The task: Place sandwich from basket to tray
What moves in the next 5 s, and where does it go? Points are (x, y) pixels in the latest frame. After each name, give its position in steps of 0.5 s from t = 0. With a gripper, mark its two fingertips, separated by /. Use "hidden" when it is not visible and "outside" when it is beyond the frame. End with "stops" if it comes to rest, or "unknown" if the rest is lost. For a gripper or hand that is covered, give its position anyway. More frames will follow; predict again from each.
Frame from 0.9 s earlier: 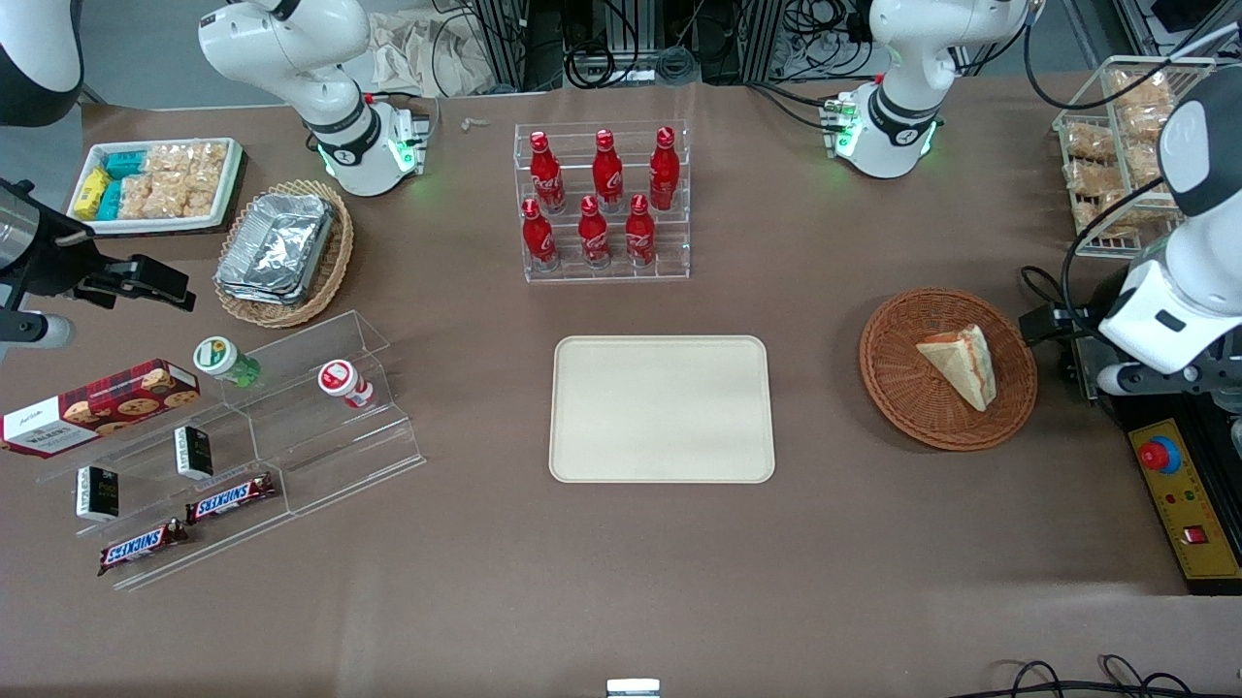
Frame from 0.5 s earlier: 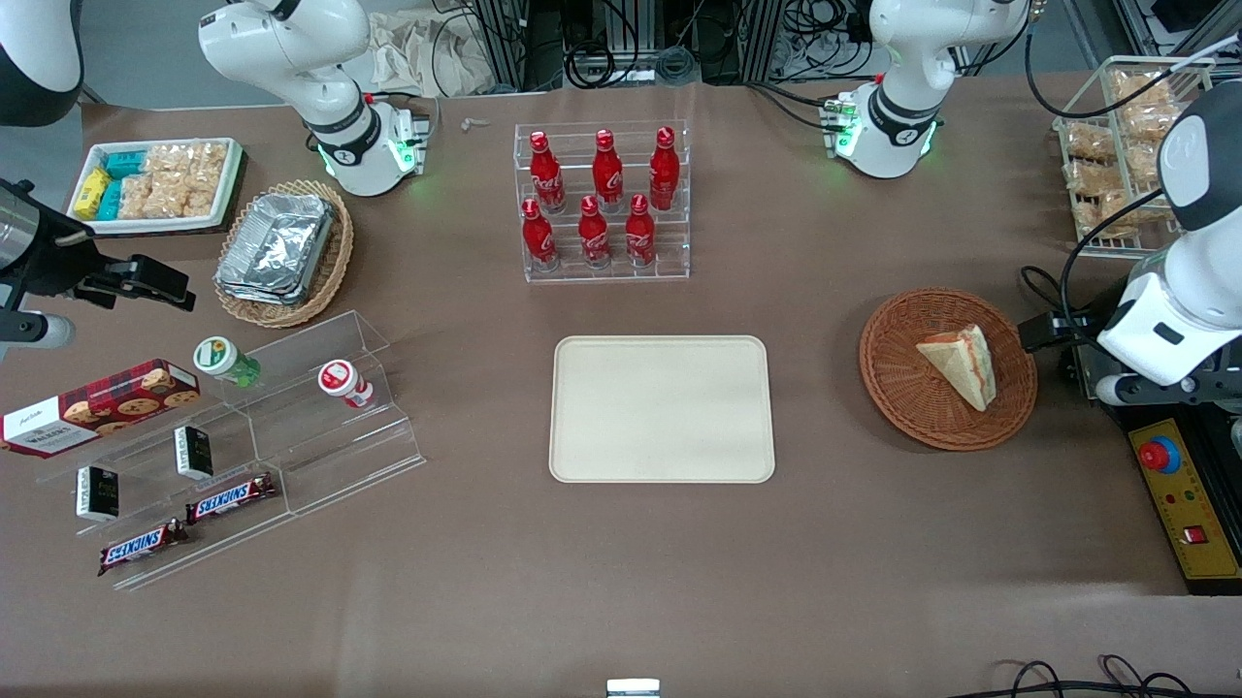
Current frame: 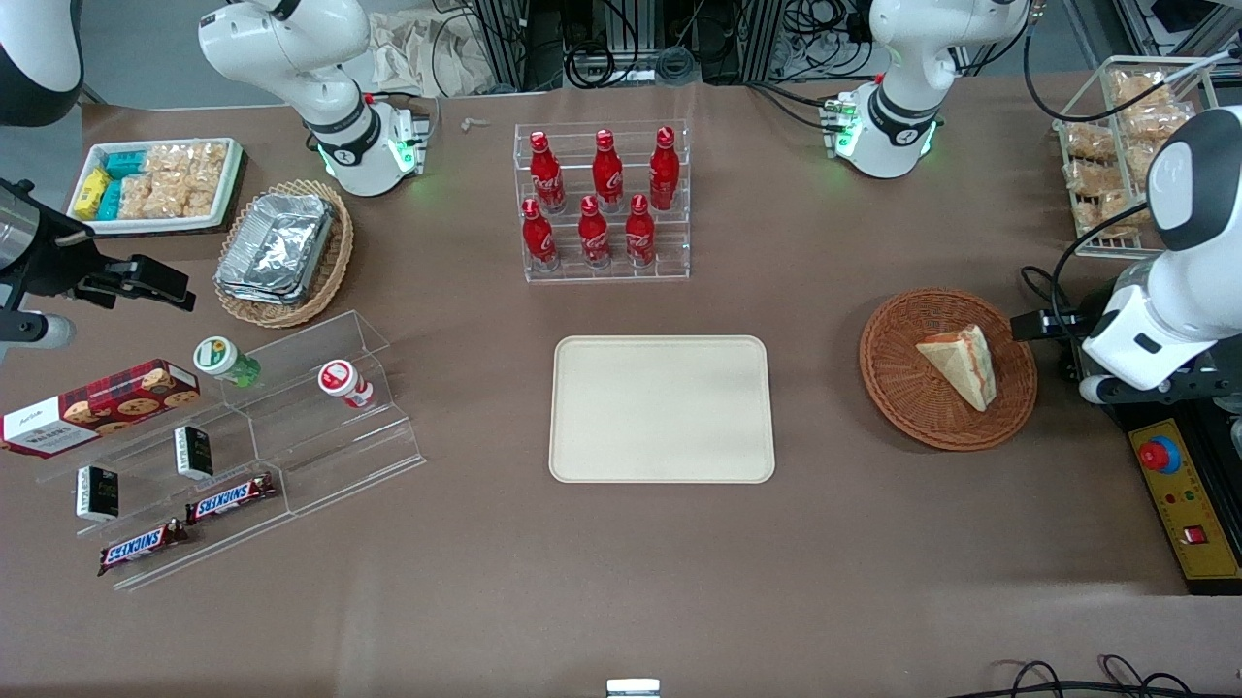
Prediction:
triangular sandwich: (961, 364) (961, 364) (961, 364) (961, 364) (961, 364) (962, 364) (970, 362) (990, 359) (989, 352) (874, 349) (821, 361)
gripper: (1020, 336)/(1093, 330) (997, 319)/(1063, 310) (977, 320)/(1034, 303) (958, 347)/(1007, 323) (946, 357)/(989, 329) (947, 357)/(973, 338) (956, 353)/(963, 348) (998, 340)/(1006, 335) (1004, 325)/(1015, 322) (875, 321)/(885, 321) (830, 335)/(840, 335)

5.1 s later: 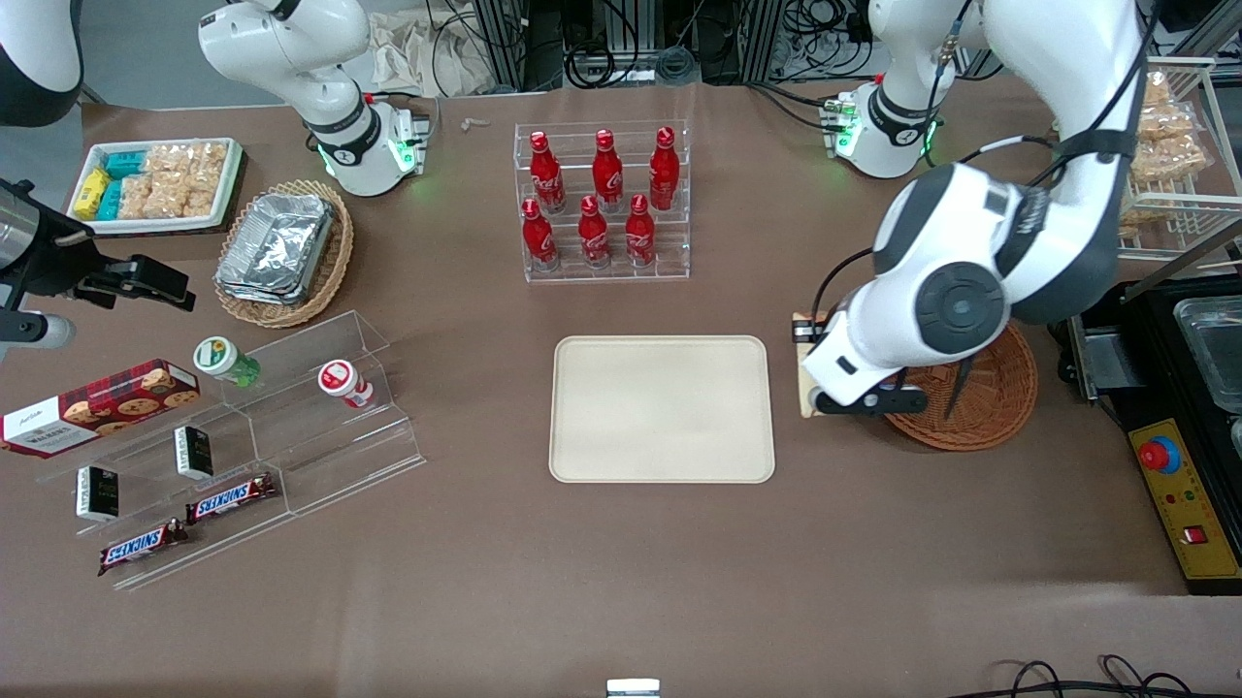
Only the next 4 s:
triangular sandwich: (811, 364) (764, 400) (751, 416) stops
gripper: (820, 340)/(829, 340) (772, 379)/(781, 378) (747, 393)/(756, 393) (746, 393)/(761, 393) (760, 393)/(815, 388) (891, 381)/(956, 362) (989, 373)/(1061, 360) (1034, 357)/(1110, 349) (1058, 350)/(1135, 343)

